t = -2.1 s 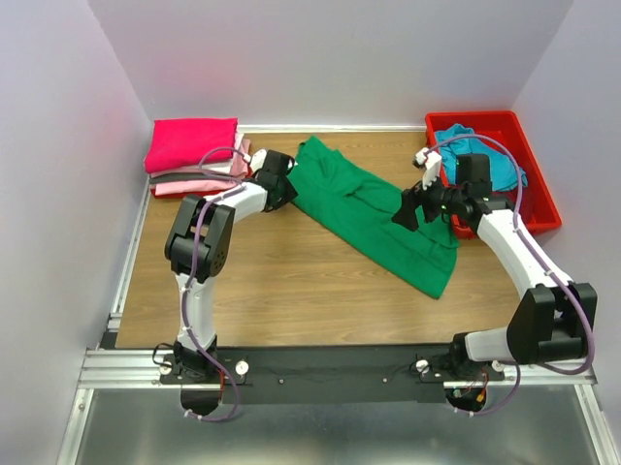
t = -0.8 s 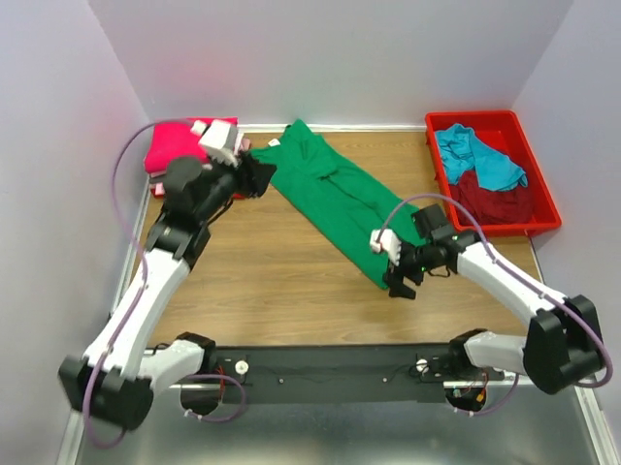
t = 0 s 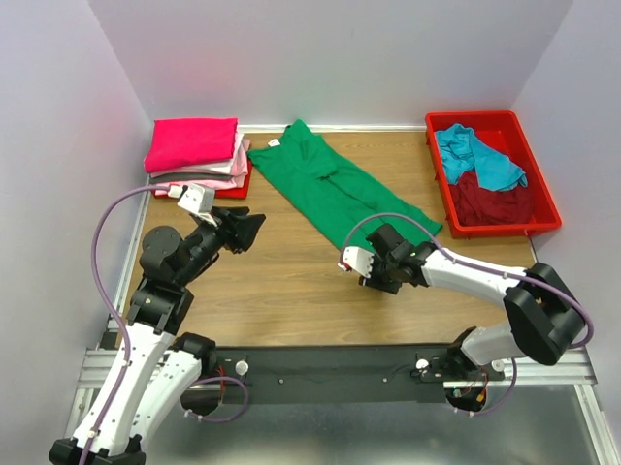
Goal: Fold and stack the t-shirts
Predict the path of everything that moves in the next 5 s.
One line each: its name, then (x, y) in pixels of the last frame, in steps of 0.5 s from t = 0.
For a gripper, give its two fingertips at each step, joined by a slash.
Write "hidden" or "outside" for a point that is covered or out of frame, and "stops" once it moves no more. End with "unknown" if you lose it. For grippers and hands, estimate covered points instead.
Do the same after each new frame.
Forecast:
green t-shirt: (346, 201) (340, 216) (341, 224) (341, 231) (342, 232) (341, 232) (338, 231) (336, 231) (334, 232) (332, 224) (328, 213)
robot's left gripper: (250, 208)/(264, 213) (249, 212)/(268, 223) (270, 219)/(286, 238) (349, 309)/(360, 327) (353, 317)/(363, 331) (353, 320)/(361, 331) (357, 324)/(357, 324) (351, 326)/(351, 326) (349, 326)/(349, 326) (343, 303)/(343, 303) (311, 239)/(311, 239)
robot's right gripper: (381, 287)/(383, 275) (361, 312)/(361, 312) (355, 294)/(352, 262) (401, 275)/(407, 244) (409, 286)/(409, 255) (412, 285)/(413, 255) (421, 299)/(418, 268) (418, 313)/(411, 288) (406, 297)/(405, 295) (404, 270)/(404, 270) (371, 213)/(371, 213)

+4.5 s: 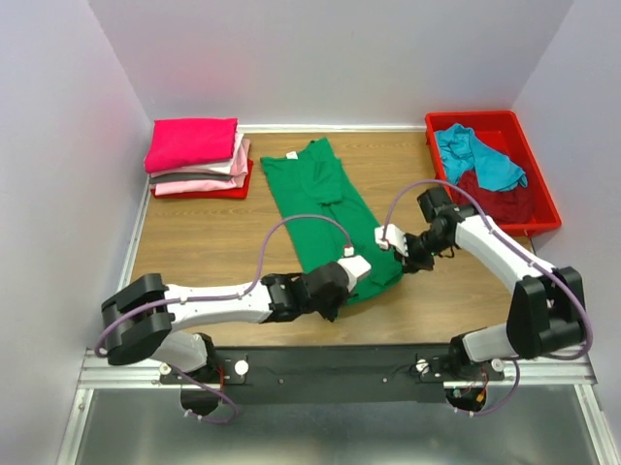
green t-shirt: (332, 224) (328, 213) (326, 204) (325, 201) (323, 200) (322, 199) stops
robot's left gripper: (343, 303)/(343, 303) (311, 239)/(311, 239) (301, 217)/(301, 217) (298, 213)/(298, 213) (295, 205)/(295, 205) (293, 202)/(293, 202) (255, 171)/(282, 178) (278, 236)/(301, 238) (294, 262)/(313, 258) (306, 260)/(313, 258) (308, 257)/(308, 257)
robot's right gripper: (404, 270)/(404, 270) (371, 213)/(371, 213) (358, 198)/(358, 198) (357, 191)/(357, 191) (352, 184)/(352, 184) (351, 186)/(351, 186) (345, 174)/(363, 165) (377, 211)/(393, 201) (379, 232)/(390, 227) (379, 231)/(387, 229) (377, 226)/(383, 226)

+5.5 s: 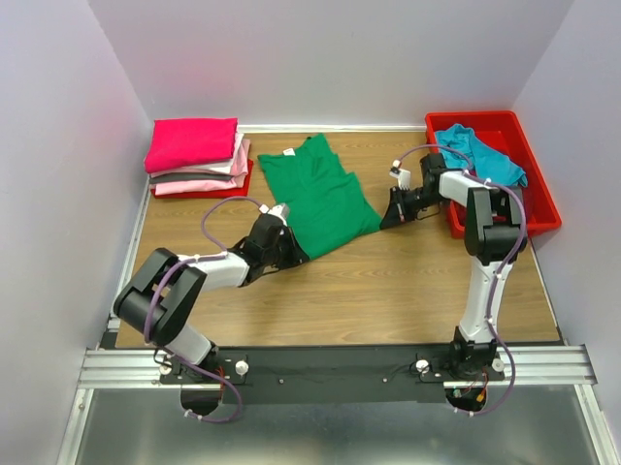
green t-shirt: (318, 198) (327, 208) (330, 215) (332, 218) (332, 218) (332, 218) (336, 227) (346, 250) (350, 252) (345, 238) (340, 229)
robot's left gripper: (308, 257)/(308, 257) (302, 266)/(302, 266) (298, 279)/(308, 278) (286, 209)/(309, 229) (315, 268)/(321, 299) (318, 266)/(322, 293) (308, 271)/(308, 271) (333, 287)/(333, 287) (334, 307)/(334, 307) (304, 234)/(304, 234) (301, 215)/(301, 215)
robot's right gripper: (380, 228)/(380, 228) (394, 236)/(394, 236) (403, 256)/(409, 252) (405, 265)/(406, 233) (398, 270)/(393, 244) (387, 265)/(383, 243) (383, 250)/(382, 248) (401, 273)/(401, 273) (407, 272)/(407, 272) (376, 204)/(376, 204) (366, 193)/(366, 193)

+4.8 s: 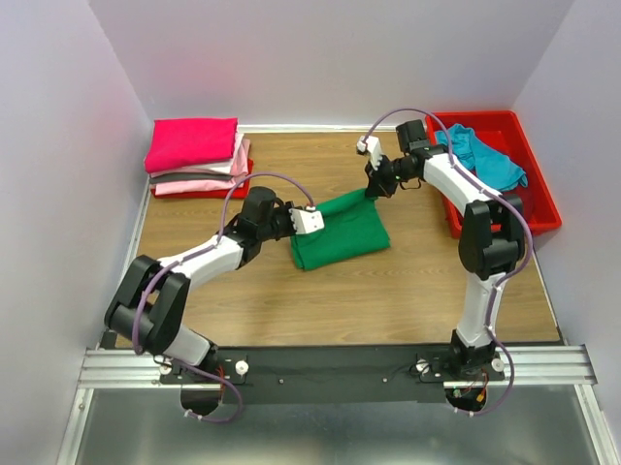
green t-shirt: (341, 231) (340, 226) (340, 226) (340, 226) (346, 221) (352, 220) (352, 220) (354, 220) (331, 220) (287, 202) (263, 171)
robot's left gripper: (298, 215)/(298, 215) (288, 179)/(299, 194) (275, 206)/(297, 211) (292, 238)/(313, 232) (305, 217)/(321, 211) (315, 212)/(329, 211) (316, 210)/(335, 212) (328, 214)/(328, 214) (312, 228)/(312, 228) (265, 183)/(265, 183) (241, 149)/(241, 149)
robot's right gripper: (366, 194)/(366, 194) (364, 187)/(378, 176) (364, 197)/(384, 191) (376, 214)/(394, 209) (381, 213)/(397, 208) (386, 215)/(402, 213) (388, 226)/(398, 227) (388, 227)/(393, 228) (386, 221)/(404, 219) (399, 212)/(418, 208) (398, 212)/(417, 209)

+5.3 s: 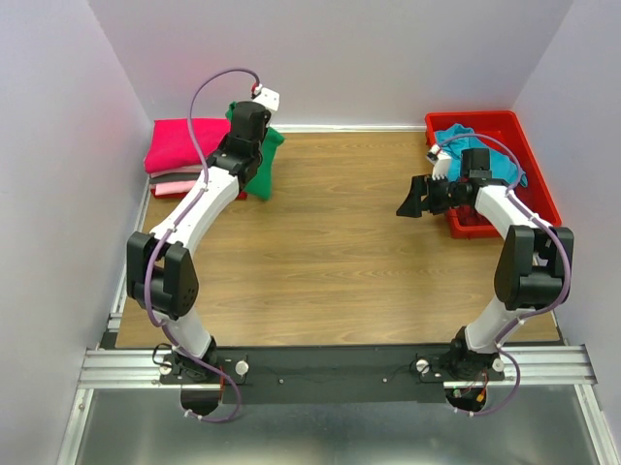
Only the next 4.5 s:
green t-shirt: (254, 150) (243, 126) (233, 112) (225, 102) (218, 99) (208, 108) (200, 124) (200, 134) stops
robot's left gripper: (239, 135)/(239, 135) (231, 110)/(231, 110) (222, 101)/(222, 101) (214, 89)/(214, 89) (203, 82)/(203, 82) (193, 83)/(193, 83) (173, 103)/(176, 103) (126, 92)/(159, 85) (169, 155)/(204, 158) unknown
robot's right gripper: (398, 212)/(416, 209) (397, 213)/(415, 209) (397, 213)/(415, 209) (397, 213)/(415, 209) (397, 213)/(414, 209) (396, 215)/(413, 211) (395, 216)/(412, 213) (396, 218)/(414, 213) (442, 179)/(475, 171) unknown

